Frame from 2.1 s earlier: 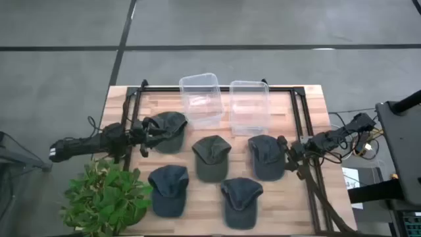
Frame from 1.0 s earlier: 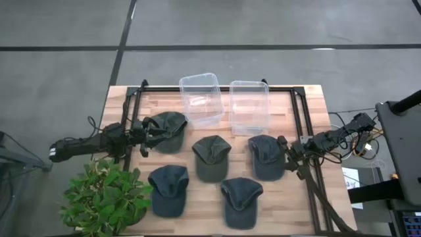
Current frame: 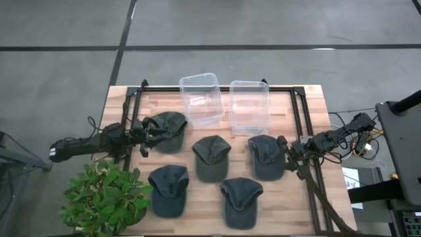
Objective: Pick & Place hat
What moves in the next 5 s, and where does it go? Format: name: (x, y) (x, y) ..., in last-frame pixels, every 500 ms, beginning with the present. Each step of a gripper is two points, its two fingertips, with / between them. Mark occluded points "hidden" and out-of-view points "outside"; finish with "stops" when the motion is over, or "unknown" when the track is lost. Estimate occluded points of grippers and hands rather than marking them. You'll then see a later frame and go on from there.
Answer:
robot's right gripper: (274, 168)/(270, 161) (274, 168)/(270, 161) (274, 168)/(270, 161) (274, 168)/(270, 161) (276, 167)/(271, 160) (279, 159)/(275, 152) (281, 159)/(281, 151) (277, 164)/(276, 156) (284, 162)/(286, 155) (288, 160)/(294, 153) (283, 163)/(291, 155)

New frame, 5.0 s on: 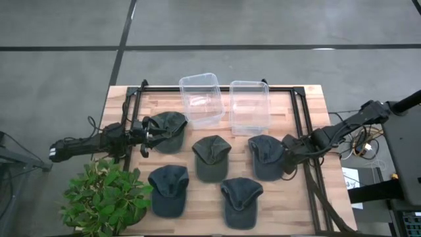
navy blue cap: (267, 157) (267, 157) (267, 157) (267, 157) (266, 157) (267, 156) (273, 155) (270, 154) (249, 149) (251, 159) (272, 181)
robot's right gripper: (283, 163)/(291, 155) (280, 161)/(292, 159) (274, 166)/(286, 165) (273, 168)/(285, 168) (271, 168)/(280, 168) (276, 165)/(277, 165) (286, 159)/(286, 159) (289, 158)/(289, 158) (268, 150)/(268, 150) (256, 148)/(256, 147) (255, 160)/(255, 160)

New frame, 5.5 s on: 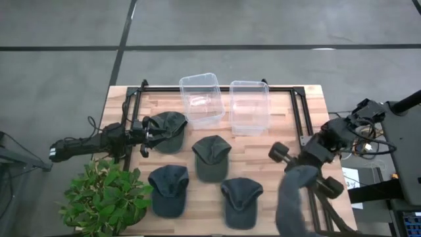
navy blue cap: (294, 204) (260, 158) (246, 112) (255, 84) (253, 87) (249, 94) (247, 100) (247, 105) (247, 111) stops
robot's right gripper: (290, 194)/(290, 194) (277, 183)/(276, 183) (259, 119)/(259, 118) (265, 95)/(265, 95) (262, 101)/(262, 101) (257, 108)/(257, 108) (257, 109)/(259, 109) (256, 111)/(261, 111) (262, 118)/(265, 117) (268, 150)/(268, 148) (273, 177)/(272, 175)

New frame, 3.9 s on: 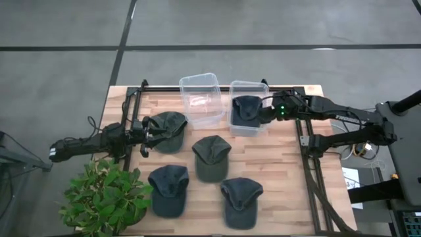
robot's right gripper: (262, 113)/(266, 113) (267, 142)/(267, 141) (275, 171)/(273, 169) (269, 204)/(269, 202) (264, 214)/(265, 212) (261, 215)/(264, 213) (257, 213)/(264, 209) (254, 213)/(261, 208) (250, 207)/(257, 204) (252, 205)/(253, 204) (255, 197)/(255, 197)

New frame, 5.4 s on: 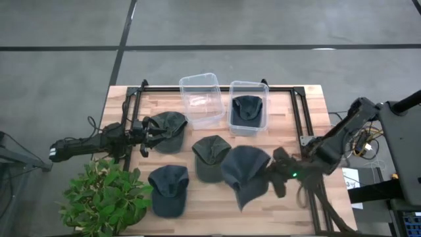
navy blue cap: (246, 174) (268, 181) (263, 160) (258, 139) (258, 122) (262, 105) (258, 92) (255, 90) (252, 90) (249, 95) (247, 107)
robot's right gripper: (256, 175)/(256, 175) (269, 175)/(269, 175) (279, 188)/(279, 188) (261, 147)/(261, 147) (263, 130)/(263, 130) (267, 112)/(267, 112) (265, 100)/(265, 100) (268, 95)/(268, 95) (262, 95)/(262, 95) (258, 100)/(258, 100) (258, 102)/(261, 102)

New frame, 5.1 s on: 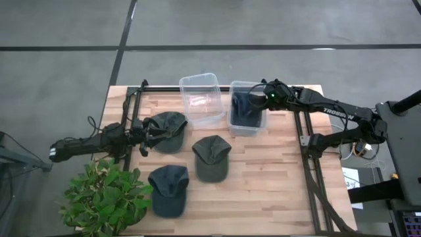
robot's left gripper: (166, 132)/(166, 137) (166, 132)/(166, 137) (162, 130)/(161, 134) (158, 134)/(159, 137) (156, 158)/(161, 159) (155, 165)/(161, 166) (151, 179)/(157, 181) (154, 188)/(160, 190) (150, 186)/(156, 187) (152, 189)/(158, 191) (153, 191)/(158, 193)
robot's right gripper: (258, 102)/(260, 102) (257, 103)/(260, 102) (264, 110)/(265, 108) (265, 114)/(265, 112) stops

